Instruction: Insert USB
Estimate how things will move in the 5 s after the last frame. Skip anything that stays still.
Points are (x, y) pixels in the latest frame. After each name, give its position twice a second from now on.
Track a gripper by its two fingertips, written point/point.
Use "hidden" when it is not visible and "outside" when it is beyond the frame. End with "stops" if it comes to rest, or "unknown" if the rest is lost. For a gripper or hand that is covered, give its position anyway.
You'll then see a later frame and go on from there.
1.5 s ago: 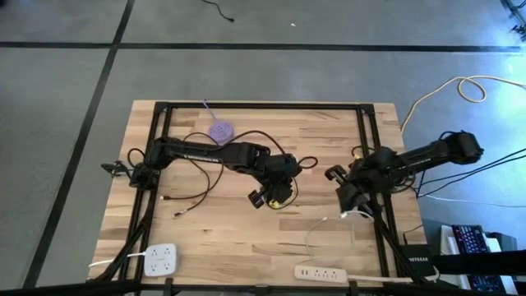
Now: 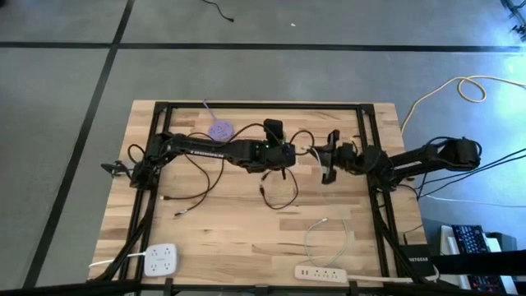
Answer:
green USB charger: hidden hidden (256, 127) (256, 130) (255, 131) (249, 130) (229, 129) (208, 127) hidden hidden hidden
white USB cable: (326, 216) (308, 203) (292, 193) (288, 194) (289, 200) (285, 202) (281, 203) stops
robot's left gripper: (282, 130)/(282, 136) (268, 120)/(271, 127) (256, 119)/(261, 125) (256, 124)/(261, 130) (254, 124)/(258, 129) (251, 124)/(255, 129) (227, 123)/(232, 128) (205, 122)/(211, 126) (197, 121)/(203, 124) (194, 124)/(200, 128) (193, 130)/(198, 134)
robot's right gripper: (307, 148)/(307, 148) (285, 134)/(285, 134) (271, 127)/(271, 127) (264, 130)/(264, 130) (261, 140)/(261, 140) (262, 151)/(264, 146) (258, 172)/(256, 166) (230, 171)/(226, 166) (227, 166)/(223, 161) (217, 161)/(214, 157) (219, 163)/(218, 161)

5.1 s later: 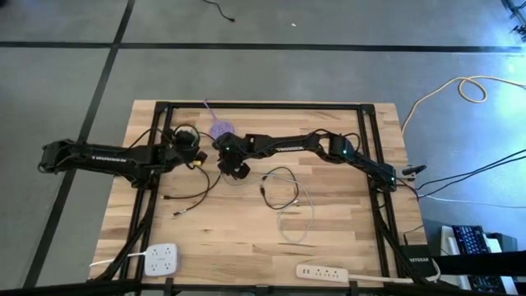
long black cable: (198, 174) (198, 174) (198, 174) (198, 174) (198, 174) (199, 174) (202, 173) (204, 173) (208, 175) (211, 177) (212, 178)
robot's left gripper: (193, 133)/(199, 136) (205, 144)/(210, 148) (215, 150)/(217, 156) (214, 155)/(217, 160) (215, 154)/(218, 159) (218, 158)/(220, 163) (219, 159)/(222, 164) stops
robot's right gripper: (219, 163)/(218, 161) (220, 164)/(219, 163) (224, 162)/(224, 162) (221, 161)/(221, 161) (223, 161)/(219, 156) (221, 161)/(216, 155) (226, 161)/(221, 156) (229, 162)/(224, 157) (239, 177)/(233, 172) (241, 183)/(235, 179) (243, 184)/(236, 180)

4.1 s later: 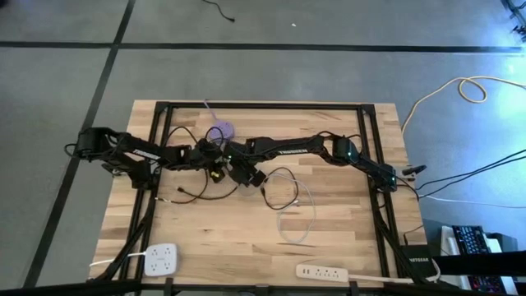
robot's left gripper: (222, 159)/(224, 164) (222, 159)/(224, 164) (222, 160)/(224, 164) (222, 160)/(224, 165) (216, 173)/(217, 178) (217, 174)/(219, 179) (219, 179)/(220, 185) (215, 180)/(215, 186) (218, 177)/(218, 183) stops
robot's right gripper: (240, 179)/(234, 174) (242, 184)/(236, 180) (242, 182)/(235, 179) (235, 181)/(230, 178) (231, 181)/(226, 178) (231, 180)/(225, 177) (235, 182)/(229, 180) (232, 177)/(227, 175) (229, 179)/(225, 177) (228, 180)/(225, 179) (230, 184)/(230, 184)

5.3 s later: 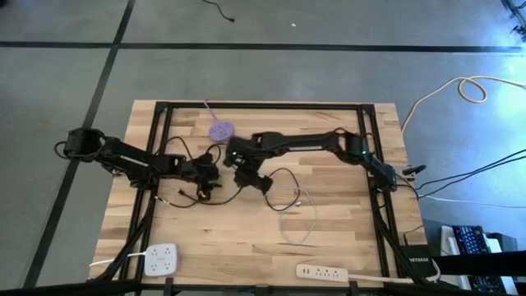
green USB charger: (216, 180) (237, 186) (255, 185) (264, 184) (266, 192) (268, 190) (268, 183) (268, 176) (262, 172) (258, 172) (257, 172)
white USB cable: (283, 206) (291, 208) (296, 210) (296, 212) (296, 217) (295, 222) (297, 221) (299, 220) (300, 221) (310, 224) (316, 225)
robot's left gripper: (222, 179)/(222, 185) (240, 185)/(238, 191) (267, 188)/(264, 196) (268, 176)/(265, 184) (271, 197)/(267, 205) (275, 189)/(272, 197) (275, 170)/(276, 178) (271, 165)/(273, 171) (267, 165)/(267, 171) (262, 166)/(262, 172) (261, 166)/(262, 172)
robot's right gripper: (239, 189)/(239, 189) (260, 180)/(260, 180) (284, 169)/(284, 168) (288, 166)/(288, 166) (279, 187)/(279, 187) (272, 194)/(272, 194) (285, 169)/(285, 169) (281, 169)/(281, 169) (277, 169)/(277, 169) (301, 159)/(301, 159) (313, 173)/(313, 173)

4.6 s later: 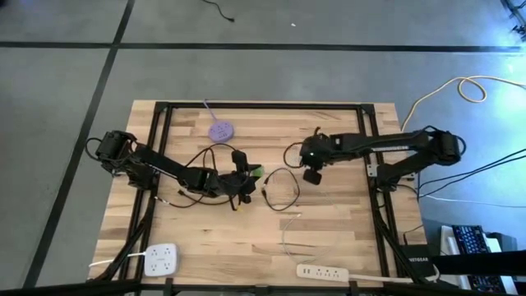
green USB charger: (257, 172) (257, 172) (257, 172) (257, 173) (257, 173) (257, 173) (257, 174) (257, 174) (262, 174) (262, 211) (263, 203)
robot's left gripper: (262, 166)/(262, 172) (261, 166)/(262, 172) (261, 166)/(261, 172) (261, 167)/(262, 174) (261, 167)/(261, 174) (261, 167)/(261, 174) (261, 167)/(261, 174) (261, 168)/(262, 175) (267, 169)/(267, 175) (268, 205)/(267, 212) (269, 197)/(269, 203)
robot's right gripper: (307, 163)/(307, 163) (311, 175)/(311, 174) (310, 177)/(311, 173) (308, 174)/(308, 169) (308, 176)/(308, 171) (308, 175)/(308, 171) (311, 173)/(311, 172) (289, 181)/(289, 181) (276, 192)/(276, 192) (299, 204)/(299, 204) (298, 204)/(298, 204)

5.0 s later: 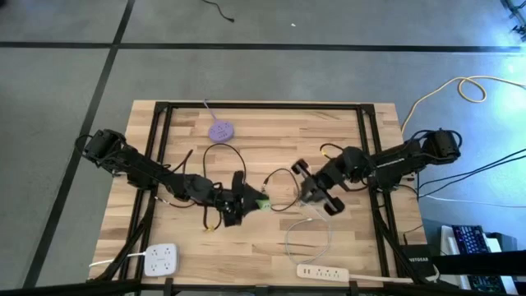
green USB charger: (263, 203) (262, 162) (266, 138) (264, 134) (263, 132) stops
white USB cable: (308, 231) (292, 214) (279, 201) (279, 201) (279, 201) (277, 201) stops
robot's left gripper: (269, 197)/(269, 203) (263, 143)/(266, 149) (266, 131)/(271, 138) (263, 126)/(268, 132) stops
robot's right gripper: (298, 204)/(298, 204) (288, 140)/(288, 140) (272, 128)/(272, 128) (270, 127)/(270, 127) (270, 127)/(270, 127) (266, 126)/(266, 126) (278, 120)/(278, 120) (269, 125)/(269, 125) stops

